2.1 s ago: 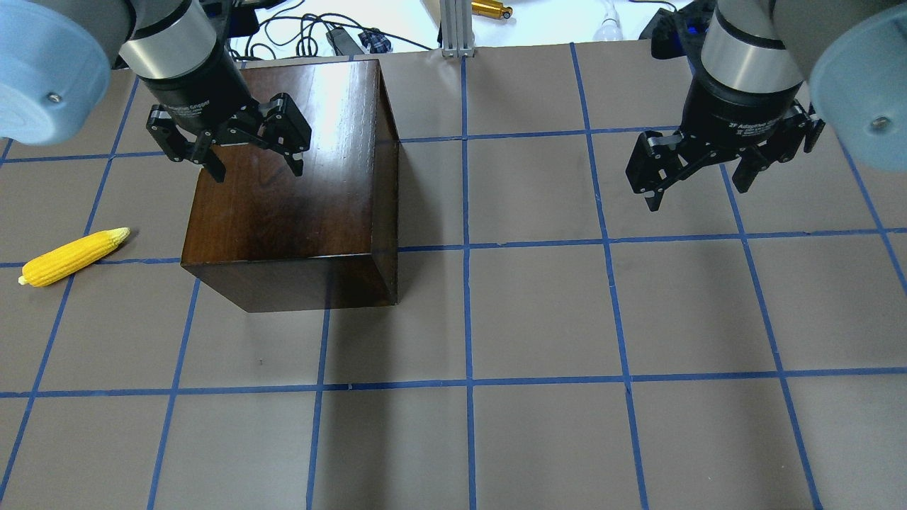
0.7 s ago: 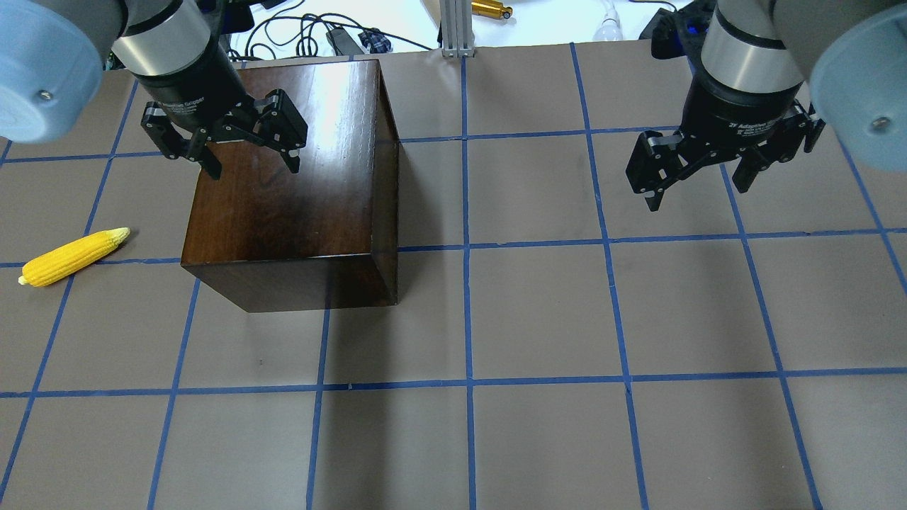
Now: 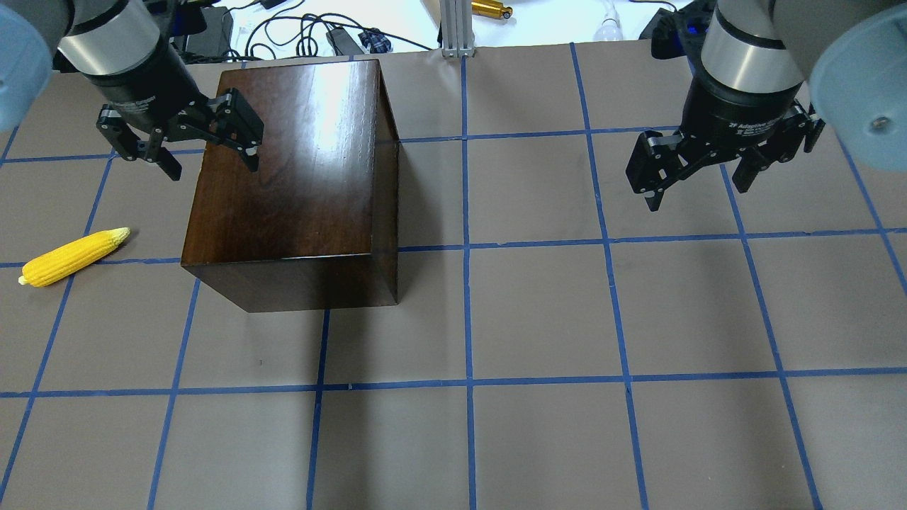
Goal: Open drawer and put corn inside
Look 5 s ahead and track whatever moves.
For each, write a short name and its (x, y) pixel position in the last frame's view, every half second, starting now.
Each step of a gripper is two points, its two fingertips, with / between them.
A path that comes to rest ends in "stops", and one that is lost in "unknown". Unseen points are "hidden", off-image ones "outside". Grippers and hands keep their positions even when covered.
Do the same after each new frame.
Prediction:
left gripper: (176, 177)/(254, 169) (83, 180)/(158, 169) (31, 195)/(101, 186) (37, 209)/(97, 204) (84, 213)/(134, 206) (124, 202)/(165, 189) (148, 195)/(185, 178) (164, 195)/(198, 178) (173, 200)/(205, 181) stops

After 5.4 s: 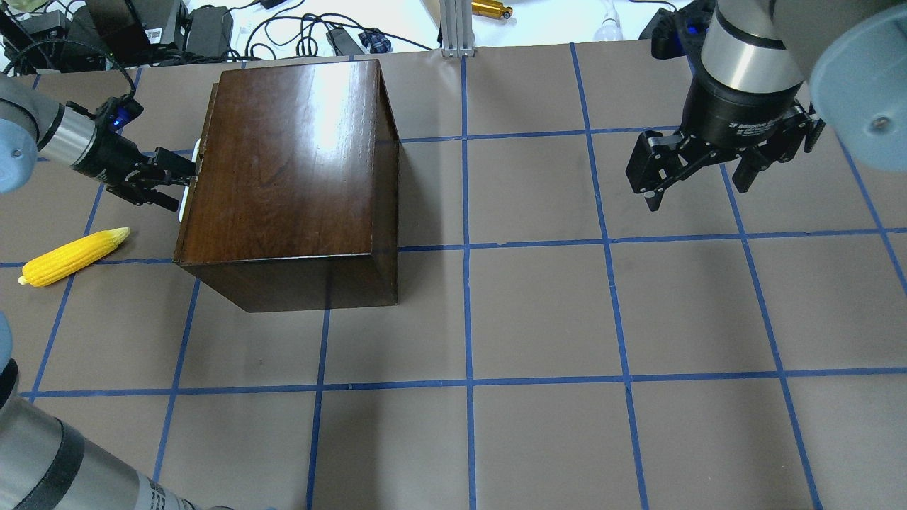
wooden drawer with pale interior: (244, 184) (226, 187) (207, 189) (190, 190) (180, 191) stops
left gripper: (176, 207)/(203, 184) (158, 212)/(183, 186) (138, 218)/(162, 188) (120, 223)/(143, 191) (111, 225)/(133, 193) (108, 225)/(129, 194) (87, 218)/(112, 197) (36, 213)/(83, 201) (10, 220)/(65, 216) (25, 230)/(76, 231) (43, 247)/(89, 248)

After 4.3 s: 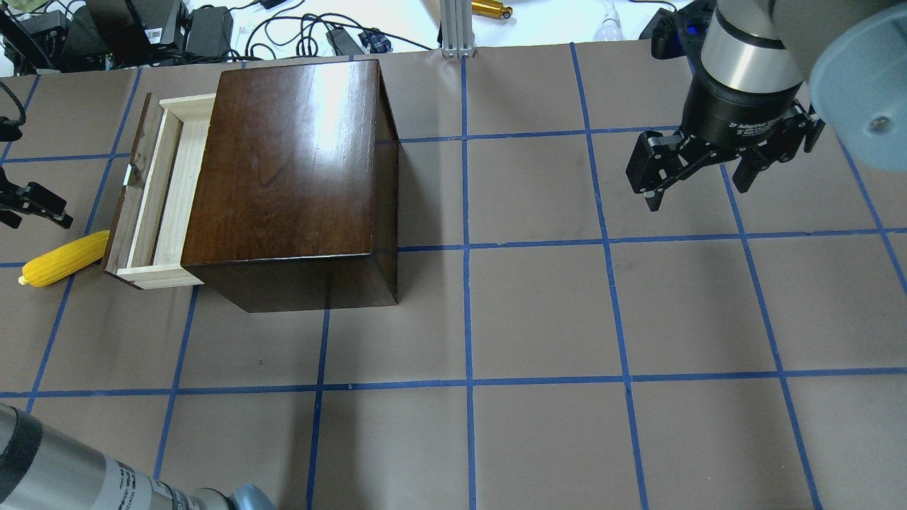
yellow corn cob: (72, 256) (72, 256) (71, 262) (64, 264) (57, 263) (54, 260) (51, 258) (43, 253) (19, 220) (50, 177) (115, 150)
left gripper: (18, 224)/(71, 224) (36, 240)/(84, 241) (51, 251)/(97, 252) (48, 252)/(99, 257) (42, 251)/(96, 259) (38, 250)/(88, 257) (34, 248)/(80, 255) (26, 243)/(72, 248) (7, 207)/(48, 211) (32, 166)/(81, 168) (92, 142)/(146, 141)

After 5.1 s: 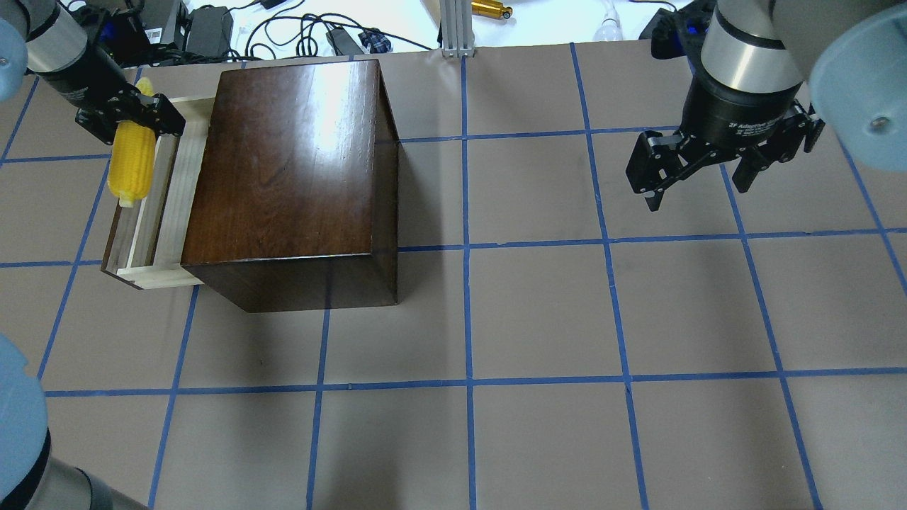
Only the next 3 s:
yellow corn cob: (133, 146) (146, 150) (156, 157) (167, 165) (173, 170) stops
left gripper: (111, 139)/(164, 137) (118, 138)/(178, 145) (126, 138)/(189, 141) (133, 138)/(199, 136) (148, 142)/(218, 137) (175, 149)/(249, 145) (201, 156)/(280, 154)

